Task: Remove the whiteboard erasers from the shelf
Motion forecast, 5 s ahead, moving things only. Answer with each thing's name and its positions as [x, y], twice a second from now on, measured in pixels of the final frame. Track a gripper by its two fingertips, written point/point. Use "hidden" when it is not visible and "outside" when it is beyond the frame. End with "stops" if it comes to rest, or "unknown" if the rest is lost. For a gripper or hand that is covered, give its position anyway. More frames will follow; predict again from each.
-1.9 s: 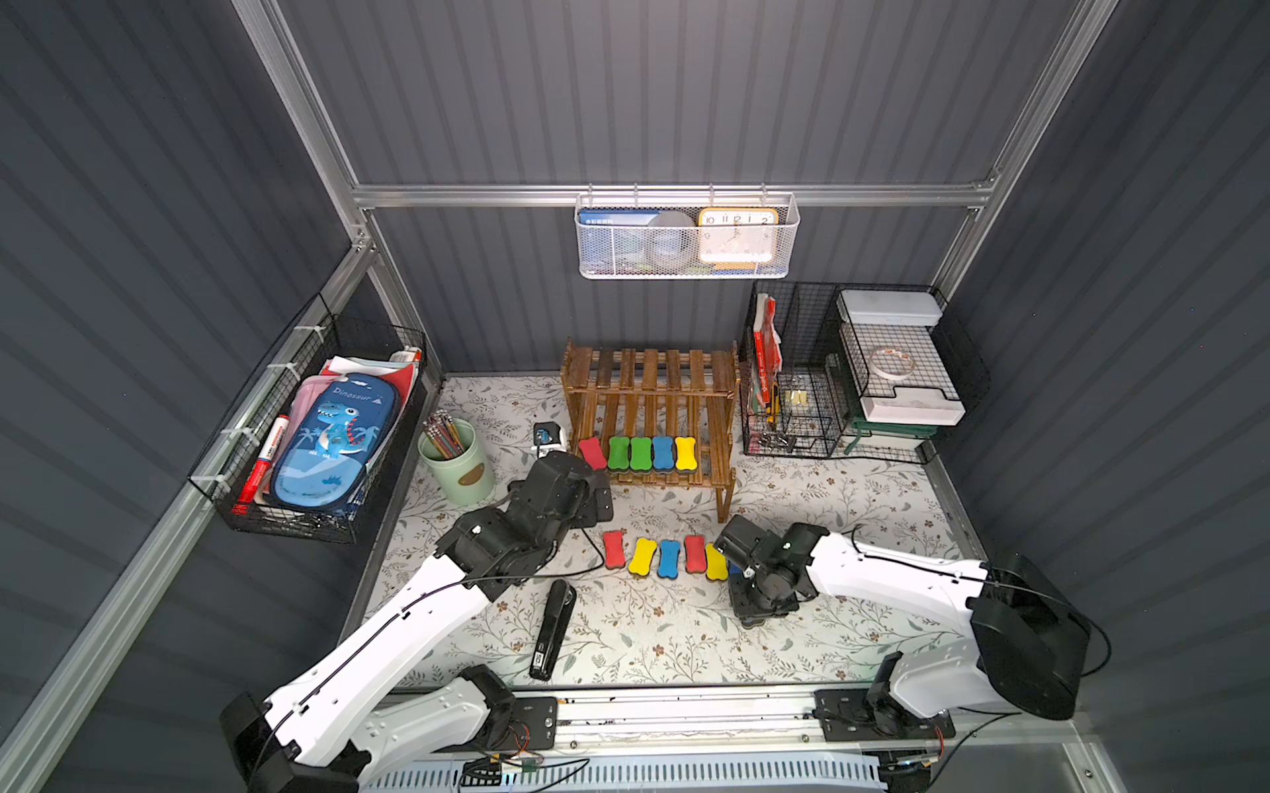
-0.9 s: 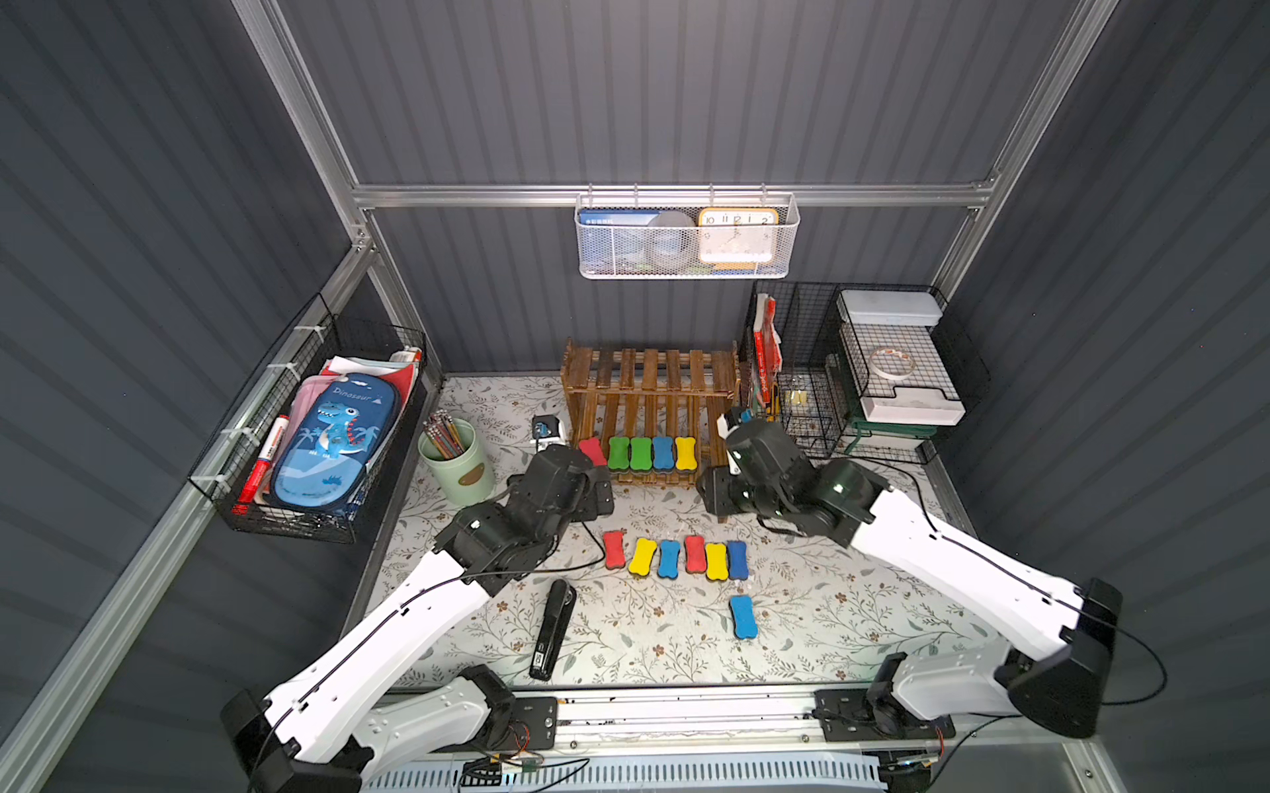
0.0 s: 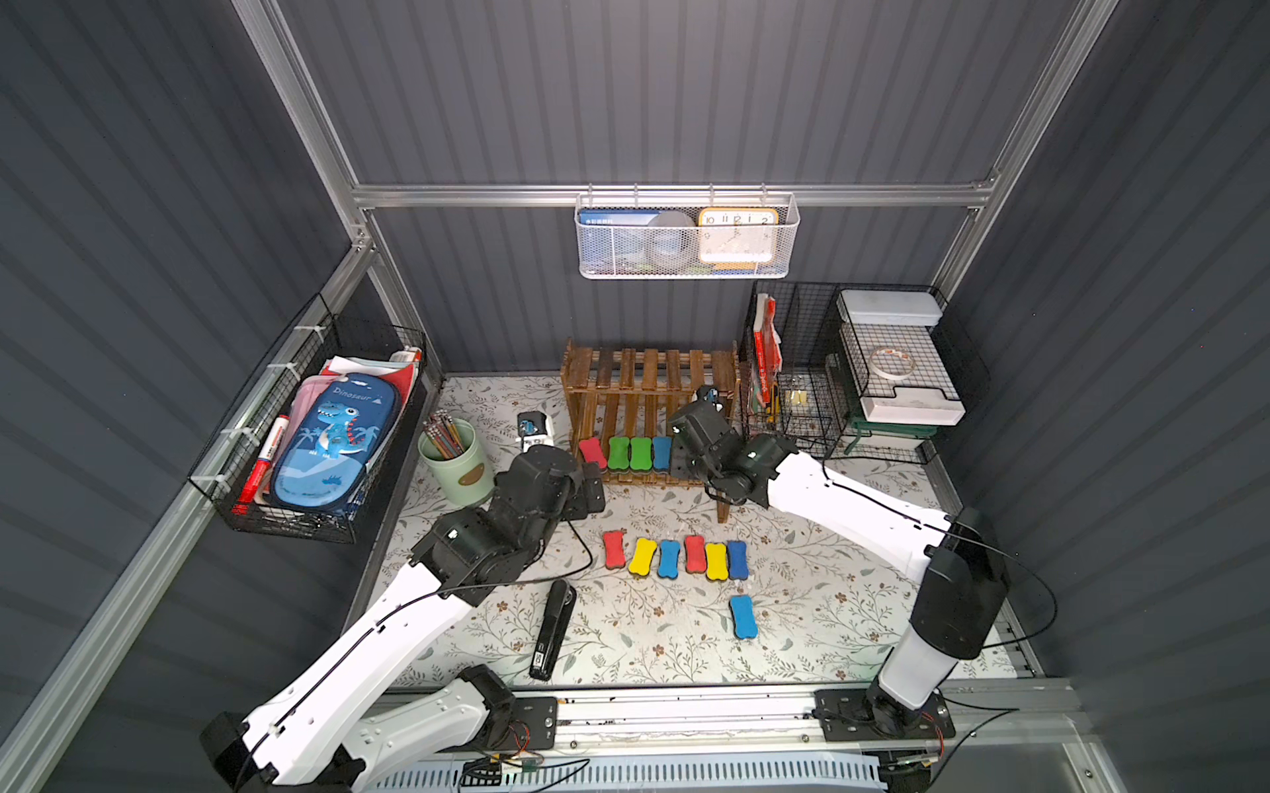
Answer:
yellow eraser: hidden hidden hidden hidden [730, 551] [726, 570] [719, 597] [714, 610] stops
robot's right gripper: [673, 450]/[697, 451] [677, 450]/[700, 451] [674, 449]/[695, 450] [678, 451]/[692, 452] [706, 493]/[720, 495] [720, 592]/[733, 594] [709, 601]/[722, 601] [701, 601]/[725, 599] [681, 516]/[706, 512] [658, 451]/[685, 449] [653, 445]/[679, 444]

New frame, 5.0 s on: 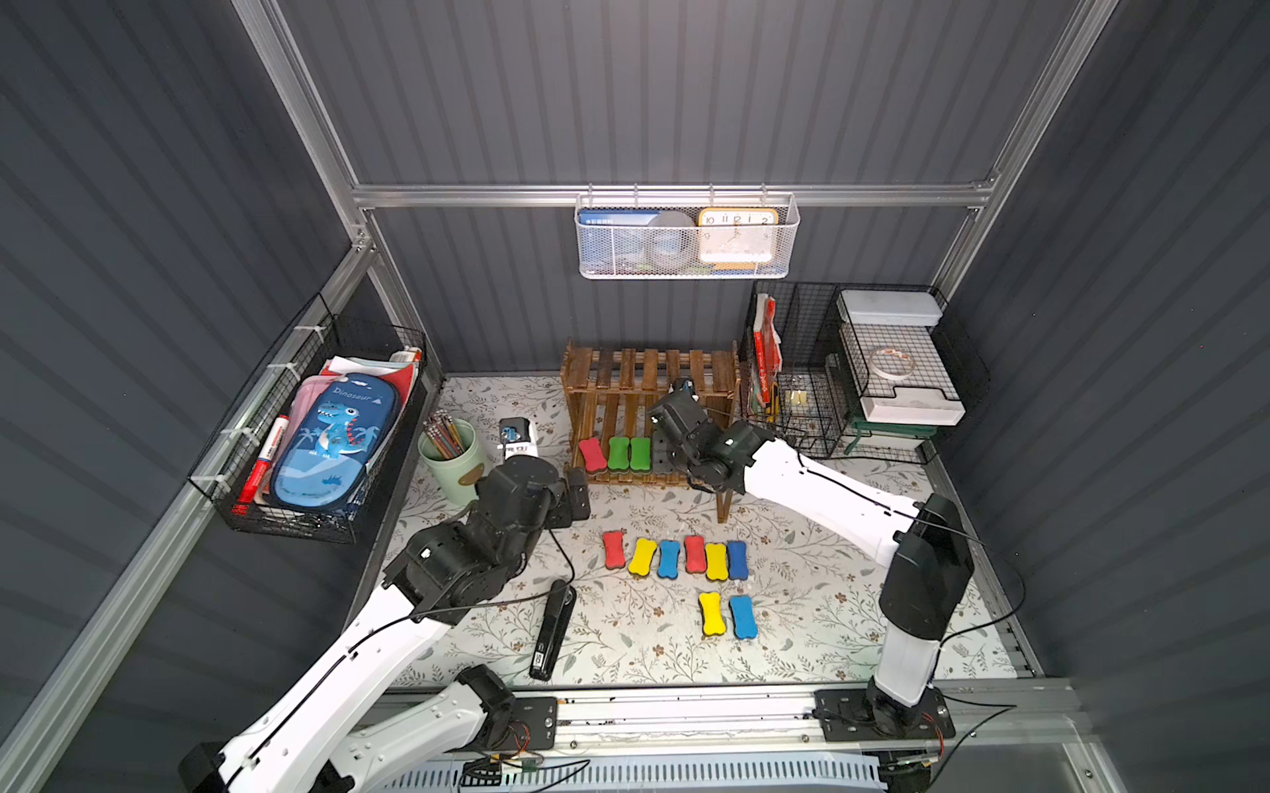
blue eraser: hidden hidden hidden hidden hidden hidden hidden hidden hidden [690, 478] [708, 585]
robot's right gripper: [654, 445]/[680, 444] [651, 448]/[675, 447] [652, 447]/[675, 448] [658, 452]/[677, 452] [657, 453]/[680, 453] [658, 451]/[683, 451] [655, 446]/[683, 445] [658, 451]/[681, 450] [661, 450]/[676, 449] [683, 469]/[697, 471] [701, 583]/[714, 584]

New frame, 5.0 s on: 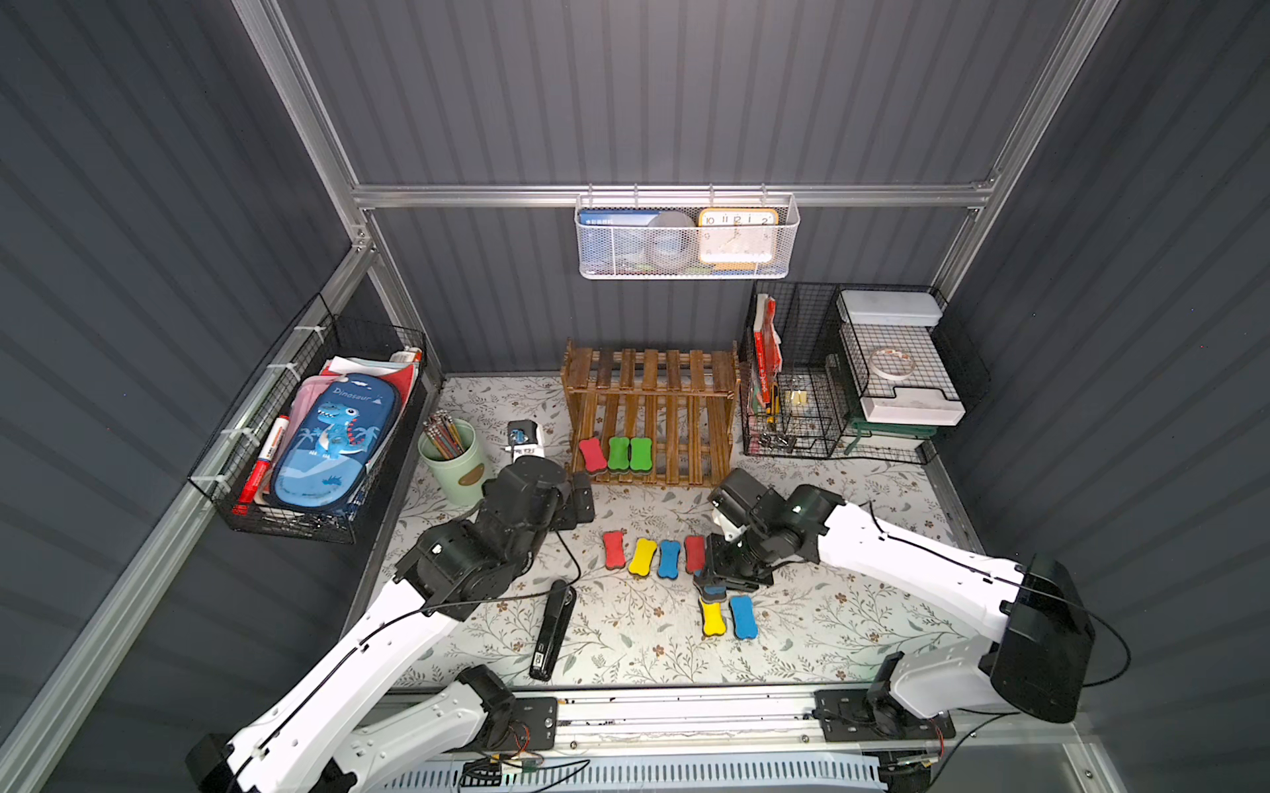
blue eraser: [708, 585] [695, 607] [687, 603] [685, 609] stops
robot's left gripper: [520, 477]/[581, 473] [525, 478]/[585, 475] [528, 478]/[587, 476] [528, 478]/[587, 477] [539, 479]/[598, 479] [606, 467]/[643, 473] [633, 451]/[664, 460] stops
robot's right gripper: [701, 583]/[714, 584] [688, 605]/[700, 606] [681, 602]/[694, 602] [674, 601]/[694, 600] [674, 579]/[695, 577] [716, 535]/[736, 532] [754, 523]/[775, 524] [763, 524]/[783, 526] [769, 522]/[790, 525] stops

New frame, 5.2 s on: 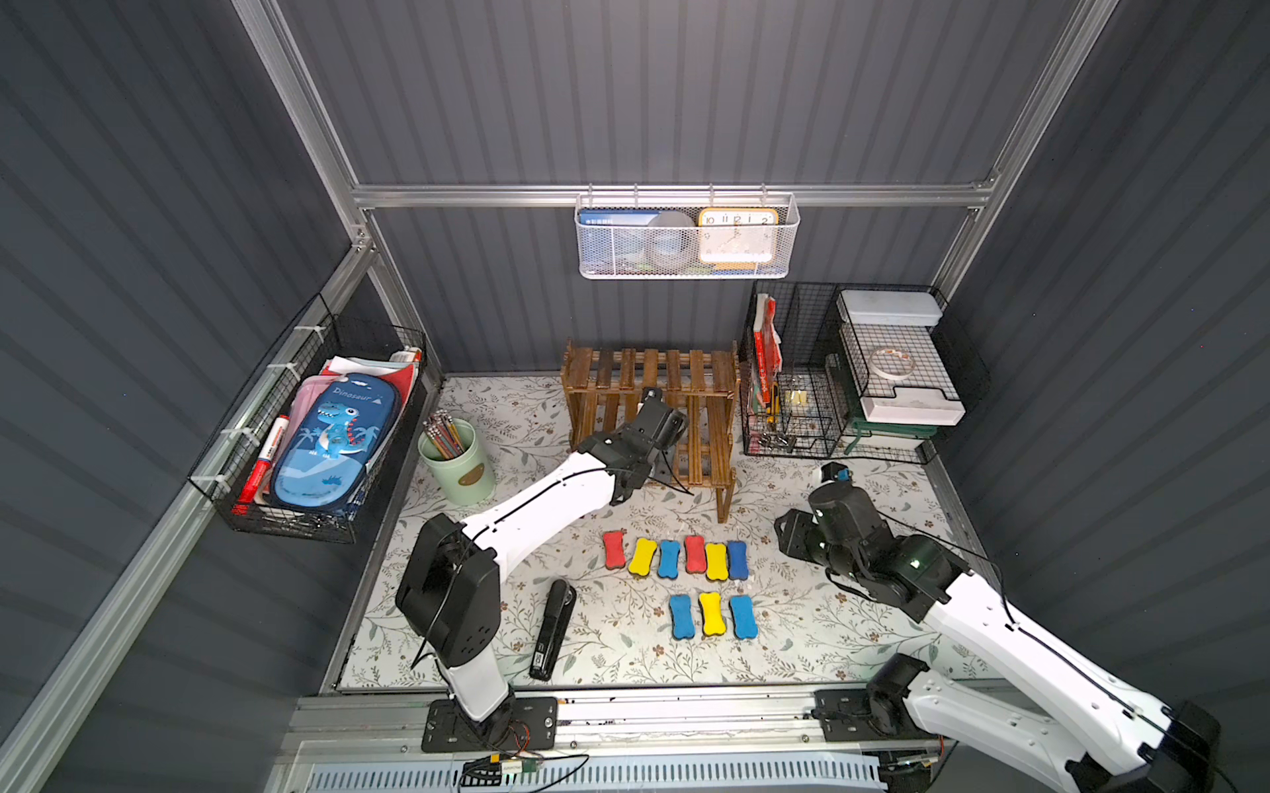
robot's left gripper: [634, 448]/[661, 453] [636, 449]/[656, 454] [639, 448]/[661, 453] [637, 568]/[658, 574] [640, 599]/[658, 605] [638, 601]/[665, 609] [633, 534]/[672, 539] [604, 450]/[638, 455] [610, 439]/[642, 446] [608, 450]/[637, 457] [613, 451]/[633, 455]

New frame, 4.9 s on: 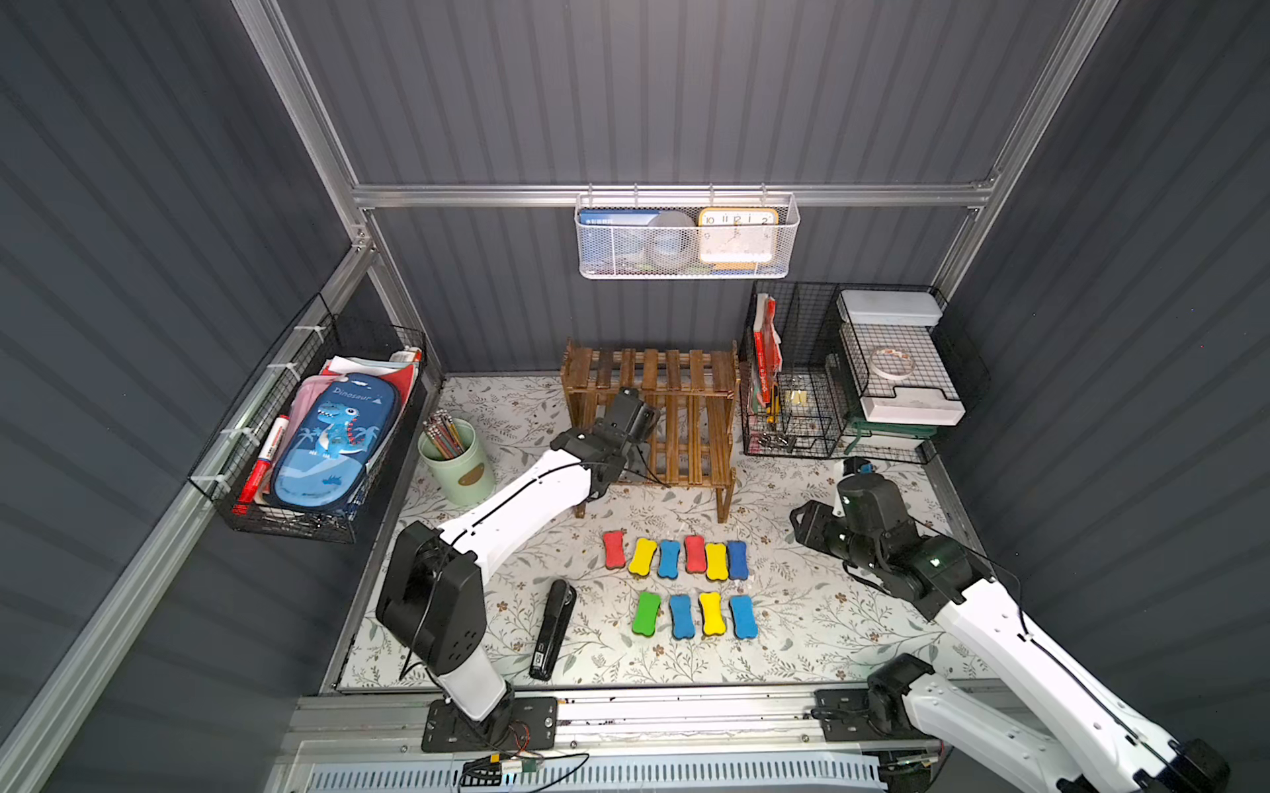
robot's left gripper: [612, 451]/[633, 455] [618, 434]/[639, 438] [612, 501]/[633, 504] [598, 577]/[618, 579] [609, 589]/[627, 591] [635, 591]/[653, 595] [615, 594]/[650, 599] [584, 485]/[632, 488] [584, 460]/[622, 466] [581, 453]/[614, 457] [583, 455]/[608, 458]

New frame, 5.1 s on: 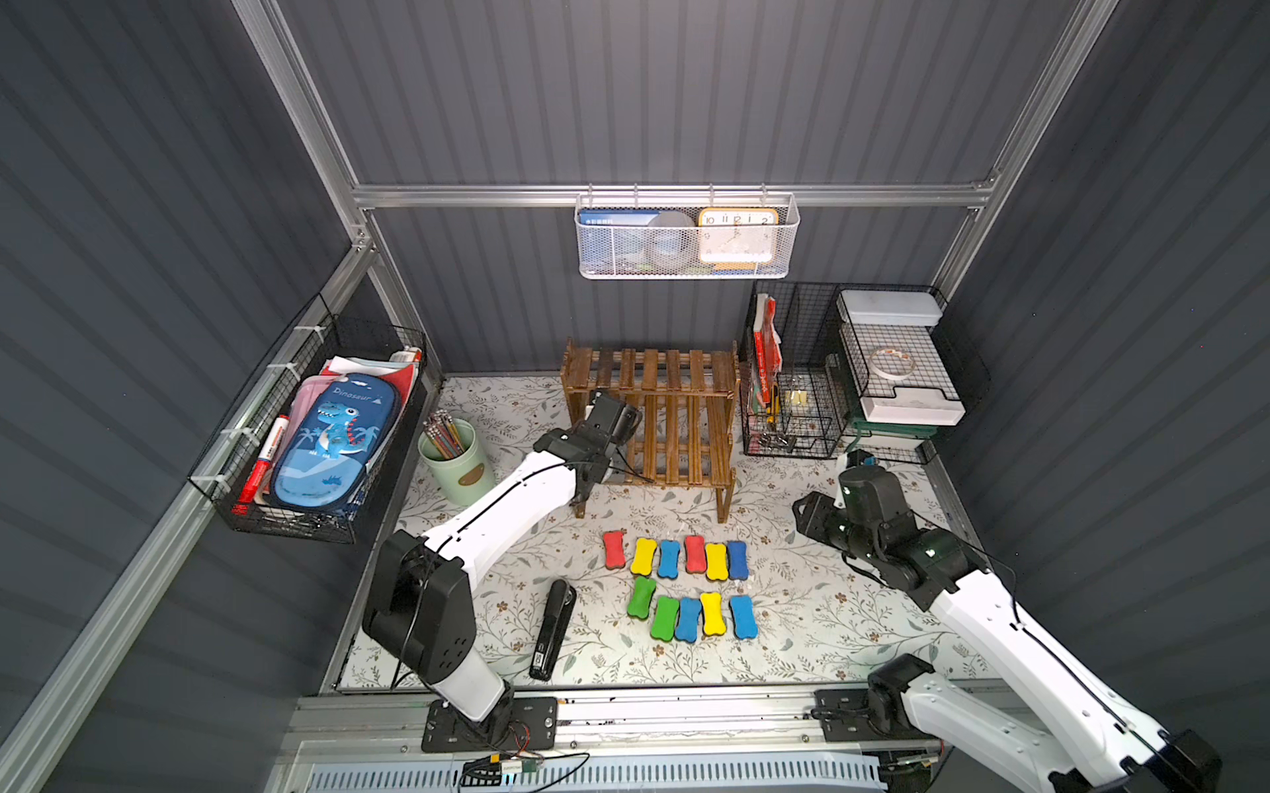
robot's left gripper: [584, 456]/[607, 458] [586, 448]/[607, 450] [610, 563]/[628, 565] [605, 590]/[623, 591] [606, 594]/[626, 596] [600, 594]/[629, 599] [590, 534]/[645, 536] [503, 470]/[560, 464] [475, 447]/[527, 442] [489, 461]/[538, 462] [499, 474]/[545, 473]
robot's right gripper: [794, 505]/[815, 512] [795, 505]/[816, 511] [796, 504]/[816, 511] [796, 504]/[817, 511] [796, 504]/[817, 511] [796, 504]/[817, 511] [792, 502]/[820, 512] [791, 486]/[833, 504] [793, 483]/[835, 501] [796, 481]/[839, 499] [803, 480]/[848, 498]

